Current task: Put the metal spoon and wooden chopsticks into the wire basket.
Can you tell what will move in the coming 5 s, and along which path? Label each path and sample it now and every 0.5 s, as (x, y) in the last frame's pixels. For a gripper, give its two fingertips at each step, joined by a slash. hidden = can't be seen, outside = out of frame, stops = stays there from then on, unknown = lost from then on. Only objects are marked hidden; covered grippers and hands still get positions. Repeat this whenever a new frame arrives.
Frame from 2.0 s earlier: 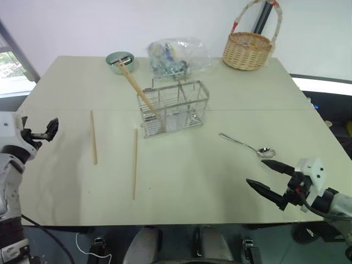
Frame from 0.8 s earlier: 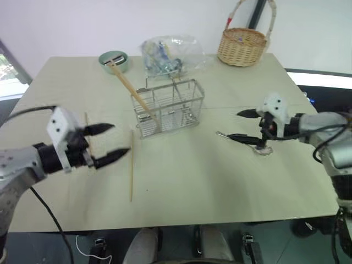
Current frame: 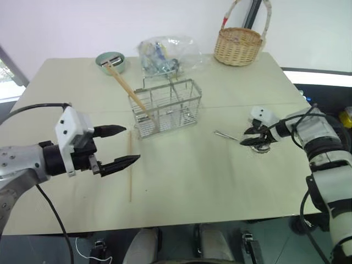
metal spoon: (244, 142) (244, 137) (241, 90) (192, 49) (180, 71) (183, 93) (185, 94) stops
wooden chopstick: (86, 141) (86, 141) (85, 141) (85, 142) (84, 142) (86, 141) (87, 140) (89, 139) (92, 137) (93, 128) (73, 35)
left gripper: (141, 156)/(127, 129) (141, 146)/(126, 119) (137, 127)/(120, 100) (134, 112)/(114, 88) (127, 106)/(104, 84) (115, 104)/(90, 86) (107, 113)/(85, 103) (100, 123)/(80, 120) (106, 123)/(88, 122) (104, 113)/(91, 113) (55, 0)/(49, 0)
right gripper: (239, 143)/(244, 133) (243, 139)/(245, 136) (239, 94)/(241, 91) (190, 57)/(192, 55) (179, 61)/(187, 55) (186, 61)/(203, 46) (202, 107)/(212, 86) (217, 153)/(222, 126) (222, 154)/(230, 129) (223, 147)/(231, 124) (227, 147)/(235, 123)

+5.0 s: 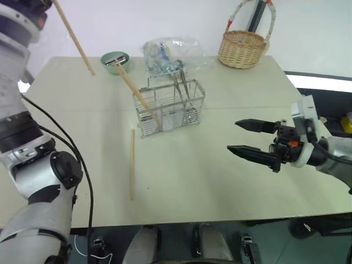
wooden chopstick: (73, 35) (106, 47) (137, 59) (148, 85) (154, 96) stops
wooden chopstick: (132, 164) (133, 164) (133, 164) (132, 165) (131, 165) (131, 164) (131, 164) (131, 164) (120, 164) (106, 163) (112, 114)
left gripper: (55, 0)/(49, 0) (97, 19)/(92, 17) (137, 40)/(132, 39) (139, 41)/(119, 41) (99, 33)/(82, 30) (96, 77)/(77, 71) (121, 109)/(102, 103) (146, 141)/(127, 135) (133, 141)/(117, 137) (116, 141)/(105, 139) (114, 86)/(106, 86)
right gripper: (227, 147)/(235, 123) (227, 145)/(237, 123) (229, 139)/(241, 119) (226, 137)/(238, 118) (220, 140)/(230, 120) (217, 140)/(227, 119) (212, 141)/(222, 121) (207, 143)/(217, 123) (209, 142)/(219, 123) stops

